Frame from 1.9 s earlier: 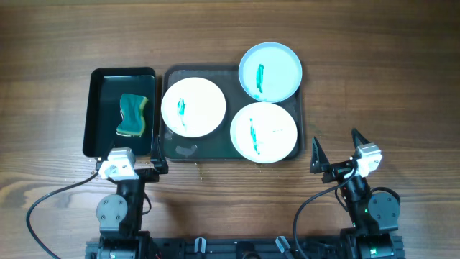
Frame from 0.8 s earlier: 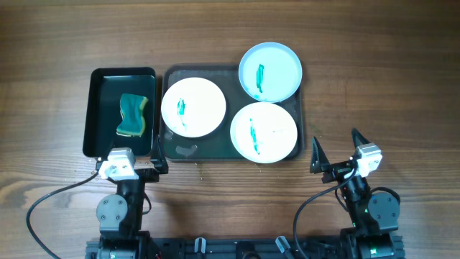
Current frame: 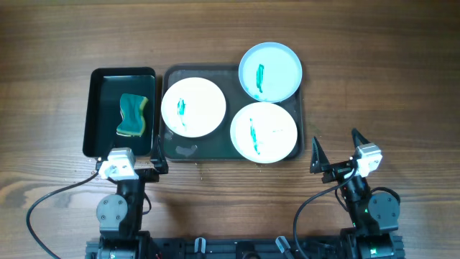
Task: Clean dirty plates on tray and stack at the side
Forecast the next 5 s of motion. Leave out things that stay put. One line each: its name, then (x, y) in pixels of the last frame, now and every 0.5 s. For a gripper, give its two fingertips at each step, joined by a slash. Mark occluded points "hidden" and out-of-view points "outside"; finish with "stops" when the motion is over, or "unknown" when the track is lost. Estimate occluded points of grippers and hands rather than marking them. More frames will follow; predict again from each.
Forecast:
robot's left gripper: (116, 139)/(155, 137) (116, 139)/(155, 137) (117, 137)/(155, 134) (112, 127)/(152, 124) (116, 137)/(156, 135) (147, 115)/(182, 114) (116, 105)/(155, 93) (93, 107)/(132, 89) (104, 111)/(140, 96) (100, 113)/(136, 98) (111, 112)/(134, 104)
robot's right gripper: (315, 138)/(352, 130) (315, 138)/(352, 130) (315, 138)/(352, 130) (314, 132)/(351, 124) (306, 116)/(342, 106) (299, 116)/(332, 108) (242, 99)/(269, 95) (221, 109)/(232, 108) (220, 105)/(227, 105) (223, 107)/(224, 107) (223, 106)/(224, 106)

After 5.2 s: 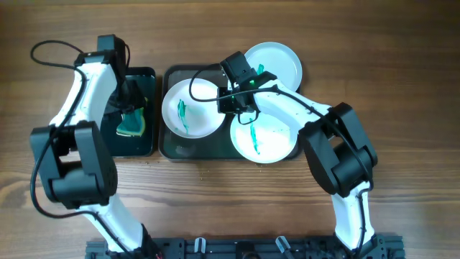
green and yellow sponge: (132, 115) (132, 118) (131, 115) (136, 105) (183, 110) (192, 119) (202, 117) (201, 116) (182, 119) (199, 121) (181, 120)
robot's left gripper: (116, 116)/(139, 109) (128, 115)/(137, 113) (134, 117)/(134, 117) (124, 87)/(125, 87) (186, 108)/(186, 108) (200, 115)/(200, 115) (175, 115)/(175, 115) (212, 108)/(212, 108) (177, 118)/(177, 118) (211, 112)/(211, 112) (169, 119)/(170, 119)
robot's right gripper: (223, 106)/(224, 106) (223, 106)/(223, 106) (223, 106)/(223, 106) (224, 108)/(224, 108) (229, 112)/(229, 112) (230, 113)/(230, 113) (229, 113)/(229, 113) (228, 113)/(229, 113) (226, 114)/(227, 114) (229, 112)/(229, 112) (224, 115)/(224, 115)

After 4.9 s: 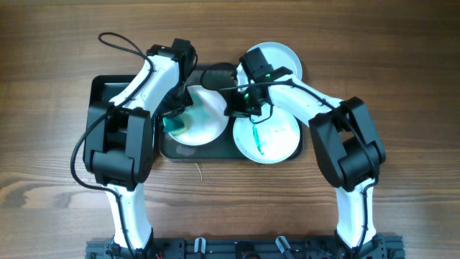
green and yellow sponge: (175, 119) (192, 115) (161, 91) (148, 84) (154, 84) (162, 83) (162, 83) (165, 83) (168, 82) stops
white plate: (197, 115) (198, 115) (199, 112) (207, 91) (218, 79) (228, 76) (253, 85) (331, 95) (343, 104) (341, 108) (342, 108)
robot's left gripper: (167, 117)/(168, 117) (203, 114)/(203, 114) (147, 78)/(147, 78) (145, 78)/(145, 78) (150, 76)/(150, 76) (162, 78)/(162, 78) (162, 76)/(162, 76) (163, 76)/(163, 76) (163, 74)/(163, 74) (170, 75)/(171, 75) (170, 75)/(171, 75)
robot's right gripper: (225, 114)/(225, 114) (228, 113)/(228, 113) (227, 114)/(227, 114) (244, 87)/(244, 87) (249, 77)/(249, 77) (241, 87)/(241, 87) (295, 79)/(295, 79) (380, 106)/(380, 106) (362, 125)/(371, 132) (317, 119)/(328, 123) (294, 142)/(304, 142)

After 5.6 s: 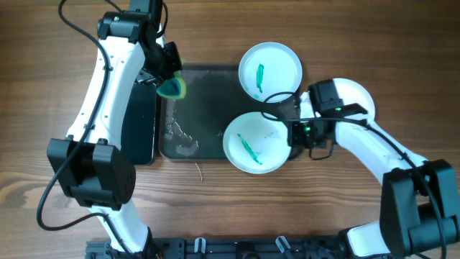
green and yellow sponge: (172, 82) (172, 82) (172, 82) (172, 82) (174, 86) (185, 108) (197, 129) (202, 129) (207, 129) (200, 125) (215, 127)
white plate: (257, 142) (218, 131) (211, 120) (209, 122) (205, 124) (206, 124) (207, 124) (206, 125) stops
robot's left gripper: (170, 75)/(171, 75) (170, 75)/(171, 75) (170, 75)/(171, 75) (170, 75)/(171, 75) (171, 78)/(171, 78) (183, 96)/(184, 96) (198, 125)/(198, 125) (214, 124)/(214, 124) (202, 124)/(202, 124) (205, 116)/(205, 116) (207, 128)/(207, 128)
robot's right gripper: (287, 141)/(287, 141) (249, 131)/(249, 131) (236, 126)/(245, 128) (235, 117)/(242, 115) (236, 121)/(238, 121) (237, 123)/(238, 123) (237, 123)/(237, 123) (237, 124)/(237, 124) (235, 127)/(235, 127) stops

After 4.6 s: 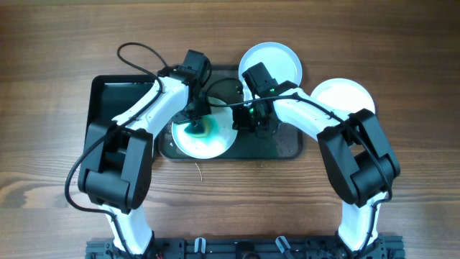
green and yellow sponge: (198, 124) (219, 128) (203, 127) (183, 100) (180, 91) (180, 91) (180, 91) (180, 91) (180, 91) (183, 93) (197, 106)
white plate: (205, 128) (203, 127) (203, 128) (220, 116) (231, 97) (244, 93) (222, 112) (205, 125) stops
robot's left gripper: (193, 118)/(193, 118) (219, 126)/(219, 126) (196, 123)/(197, 123) (178, 82)/(178, 82) (179, 82)/(179, 82) (179, 81)/(179, 81) (179, 81)/(179, 81) (179, 82)/(179, 82) (178, 83)/(179, 83) (178, 86)/(178, 86) (191, 121)/(191, 121)
robot's right gripper: (234, 128)/(234, 128) (232, 127)/(232, 127) (234, 127)/(234, 127) (255, 113)/(255, 113) (265, 96)/(266, 96) (269, 92)/(269, 92) (250, 110)/(250, 110) (234, 123)/(242, 124) (229, 120)/(237, 117) (235, 125)/(235, 125) (235, 126)/(236, 126)

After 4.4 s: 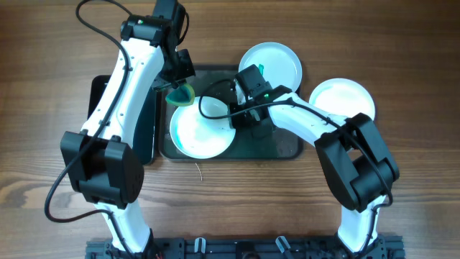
green and yellow sponge: (180, 91) (195, 104) (209, 117) (223, 130) (192, 130) (190, 114) (184, 100) (171, 96) stops
white plate: (203, 127) (204, 126) (206, 124) (208, 122) (204, 123) (205, 124) (214, 115) (228, 99) (241, 74) (229, 98) (296, 77)
robot's left gripper: (178, 83)/(179, 83) (187, 111)/(187, 111) (207, 129)/(207, 129) (224, 125)/(224, 125) (178, 125)/(178, 125) (204, 116)/(204, 116) (165, 91)/(165, 91) (170, 92)/(170, 92) stops
robot's right gripper: (233, 122)/(233, 122) (236, 126)/(236, 126) (237, 125)/(237, 125) (238, 125)/(238, 125) (235, 128)/(235, 128) (236, 128)/(237, 128) (245, 123)/(245, 123) (261, 93)/(261, 93) (264, 76)/(264, 76) (252, 93)/(252, 93) (334, 83)/(335, 83)

